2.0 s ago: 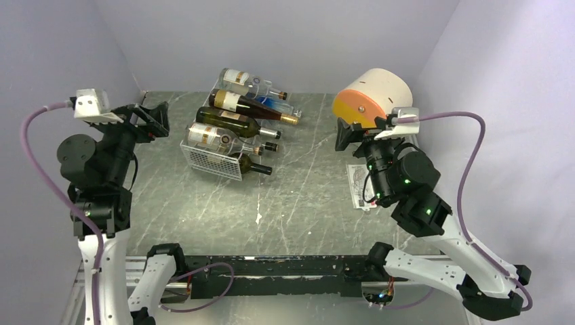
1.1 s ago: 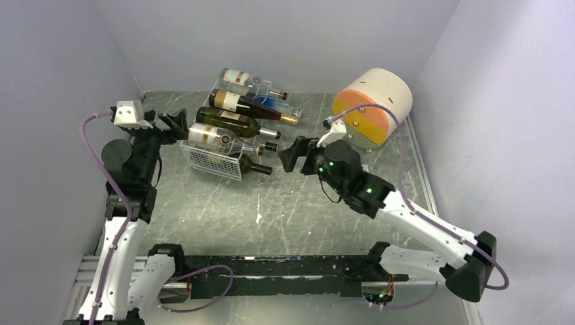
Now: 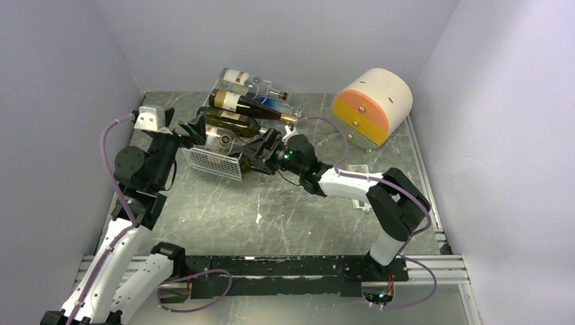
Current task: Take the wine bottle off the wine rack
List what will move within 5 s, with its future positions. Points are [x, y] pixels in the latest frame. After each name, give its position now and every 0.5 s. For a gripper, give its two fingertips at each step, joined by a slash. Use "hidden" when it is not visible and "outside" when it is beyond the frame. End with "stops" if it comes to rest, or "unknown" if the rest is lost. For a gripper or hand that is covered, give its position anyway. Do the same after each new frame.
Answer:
clear bottle with white and gold label: [219, 140] [219, 140] [219, 140] [219, 140] [219, 140] [222, 140] [230, 140] [235, 141] [242, 141] [251, 142] [264, 141]
robot's left gripper: [174, 108]/[204, 112] [177, 108]/[208, 113] [179, 108]/[209, 114] [180, 109]/[210, 114] [180, 109]/[210, 114] [181, 109]/[211, 114] [182, 108]/[212, 114] [183, 108]/[213, 114] stops
robot's right gripper: [240, 148]/[252, 160] [245, 145]/[252, 156] [243, 145]/[248, 155] [241, 141]/[244, 150] [242, 141]/[245, 148] [243, 141]/[245, 147] [255, 141]/[256, 146] [261, 141]/[262, 147] [271, 142]/[271, 149] [280, 144]/[280, 151] [295, 144]/[294, 151]

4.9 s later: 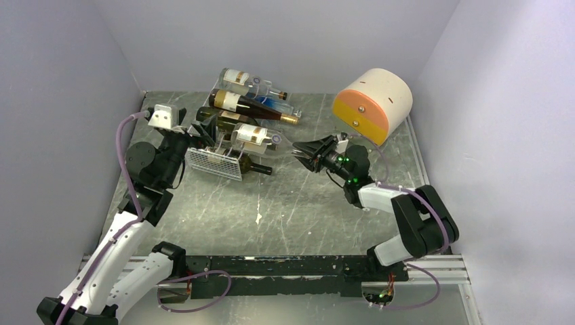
clear bottle with white and gold label: [261, 140] [286, 149] [317, 163] [339, 160] [342, 154] [344, 152] [346, 149] [343, 145] stops
robot's right gripper: [294, 144]/[293, 150] [320, 153]/[319, 160] [343, 162]/[345, 170] [360, 151]/[367, 157] [346, 143]/[355, 145] [347, 137]/[357, 138] [349, 131]/[358, 132] [345, 125]/[354, 126] [338, 119]/[365, 122] [336, 162]/[362, 165] [329, 181]/[350, 190]

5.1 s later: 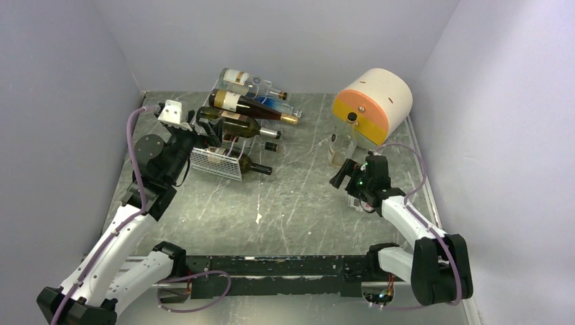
green wine bottle with silver neck: [234, 123] [234, 123] [234, 123] [234, 123] [234, 123] [234, 123] [234, 123] [234, 123] [240, 123] [252, 125] [283, 130]
robot's right gripper: [331, 181]/[351, 191] [344, 179]/[363, 193] [346, 164]/[366, 176] [272, 163]/[293, 168] [250, 134]/[265, 152] [262, 125]/[270, 148] [267, 124]/[269, 140] [263, 122]/[263, 131] [265, 121]/[265, 128] [275, 114]/[279, 120] [307, 108]/[314, 112]

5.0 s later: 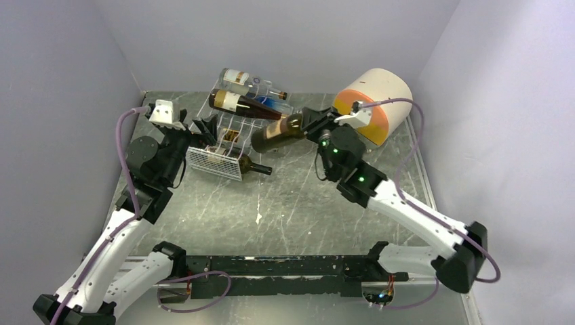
green wine bottle with silver neck: [283, 130] [329, 166] [349, 166] [350, 165] stops
green wine bottle with black neck: [234, 162] [234, 162] [234, 162] [234, 162] [234, 162] [234, 162] [234, 162] [234, 162] [234, 162] [228, 161] [216, 161]
robot's left gripper: [188, 110]/[217, 114] [194, 111]/[223, 116] [197, 112]/[225, 117] [194, 111]/[223, 116] [194, 111]/[222, 116] [193, 111]/[222, 116] [196, 112]/[224, 117] [173, 113]/[204, 112] [159, 113]/[191, 109] stops
robot's right gripper: [306, 108]/[313, 112] [338, 136]/[347, 138] [357, 138]/[365, 140] [357, 137]/[366, 139] [360, 138]/[369, 140] [359, 139]/[368, 141] [350, 125]/[380, 131] [269, 134]/[297, 125] [224, 163]/[243, 153] [216, 164]/[227, 158] [194, 166]/[206, 161]

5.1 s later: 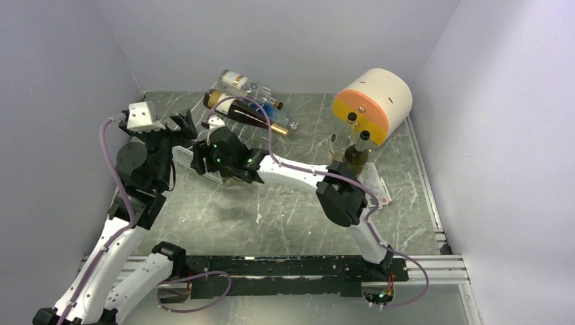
brown wine bottle with gold foil: [242, 111] [242, 111] [242, 111] [242, 111] [241, 113] [249, 125] [268, 143] [297, 177] [296, 196] stops
robot's left gripper: [156, 113]/[187, 108] [154, 113]/[186, 108] [162, 112]/[194, 109] [167, 112]/[198, 110] [167, 112]/[198, 110] [167, 112]/[198, 110] [188, 109]/[217, 114] [258, 147]/[269, 175] [293, 190]/[294, 220] [299, 191]/[301, 219] [301, 192]/[302, 212]
robot's right gripper: [191, 167]/[205, 161] [215, 146]/[239, 136] [258, 136]/[278, 120] [266, 138]/[277, 125] [263, 135]/[268, 128] [263, 151]/[271, 146] [278, 166]/[287, 163] [310, 200]/[319, 197] [309, 216]/[317, 213] [303, 217]/[311, 215] [303, 214]/[314, 211]

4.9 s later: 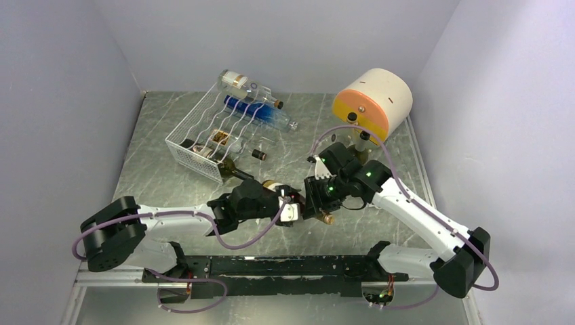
brown wine bottle with gold foil: [294, 199] [294, 194] [291, 190] [299, 189] [336, 184] [348, 186] [354, 187] stops
robot's left gripper: [301, 193]/[302, 213] [297, 183]/[304, 202] [292, 178]/[301, 195] [287, 169]/[303, 193] [239, 127]/[265, 142] [215, 119]/[242, 128] [207, 118]/[236, 127] [188, 115]/[219, 121] [176, 115]/[209, 117] stops
robot's right gripper: [304, 216]/[313, 213] [305, 185]/[325, 185] [303, 171]/[317, 171] [301, 163]/[308, 164] [342, 157]/[350, 158] [354, 154]/[363, 155] [363, 155]/[372, 157] [350, 138]/[382, 138] [264, 122]/[291, 107] [265, 116]/[279, 98] [272, 106]/[283, 90]

